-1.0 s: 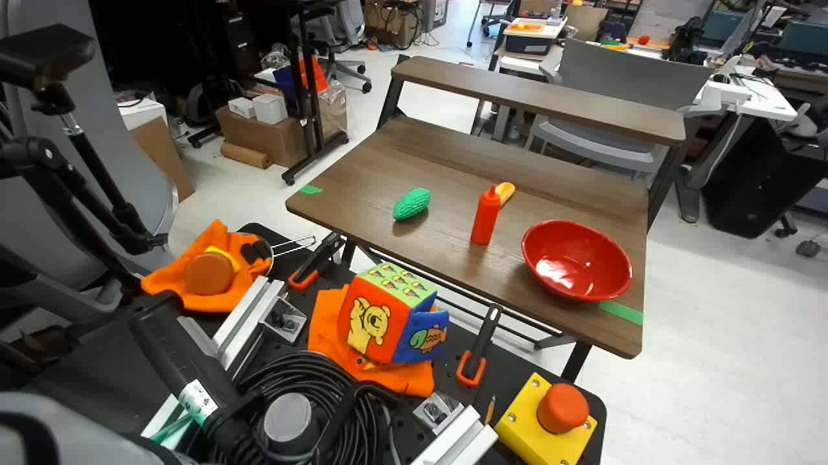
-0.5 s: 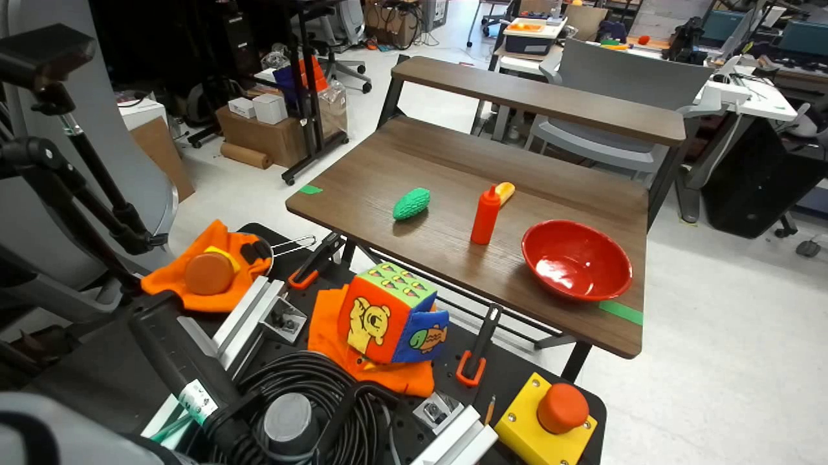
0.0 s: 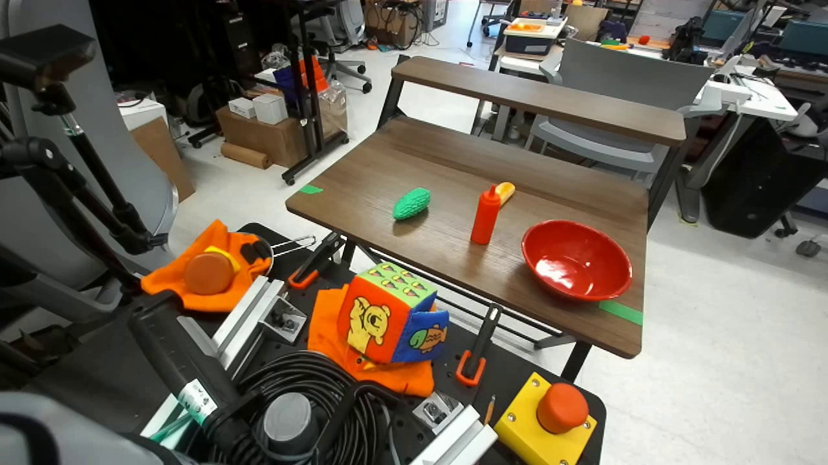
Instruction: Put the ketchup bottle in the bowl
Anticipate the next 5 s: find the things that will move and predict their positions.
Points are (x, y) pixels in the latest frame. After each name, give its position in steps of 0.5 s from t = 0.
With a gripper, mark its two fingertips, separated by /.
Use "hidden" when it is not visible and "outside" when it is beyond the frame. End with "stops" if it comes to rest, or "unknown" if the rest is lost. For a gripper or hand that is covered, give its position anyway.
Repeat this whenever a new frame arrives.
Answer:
red ketchup bottle: (485, 217) (485, 217) (485, 217) (485, 217) (484, 216) (483, 215) (483, 213) (508, 201) (534, 188) (557, 194) (575, 213)
gripper: outside (524, 117)/(465, 104) (525, 172)/(473, 157) (519, 190)/(471, 176) (508, 201)/(465, 189) (501, 212)/(463, 201) (493, 218)/(476, 213) (499, 204)/(483, 201) (530, 187)/(513, 178) (580, 206)/(564, 194) (579, 225)/(564, 213)

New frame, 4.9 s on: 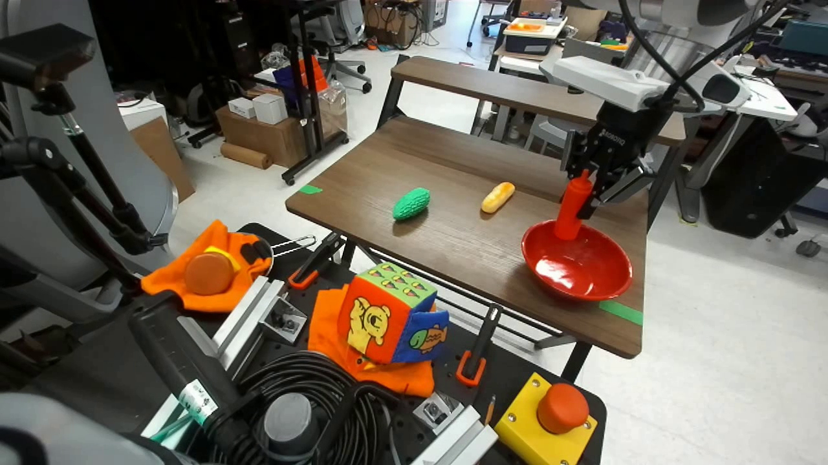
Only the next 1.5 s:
red ketchup bottle: (573, 208) (580, 228) (587, 249) (591, 262)
gripper: (581, 219)/(566, 207) (577, 239)/(562, 227) (601, 259)/(581, 248) (603, 270)/(580, 260)

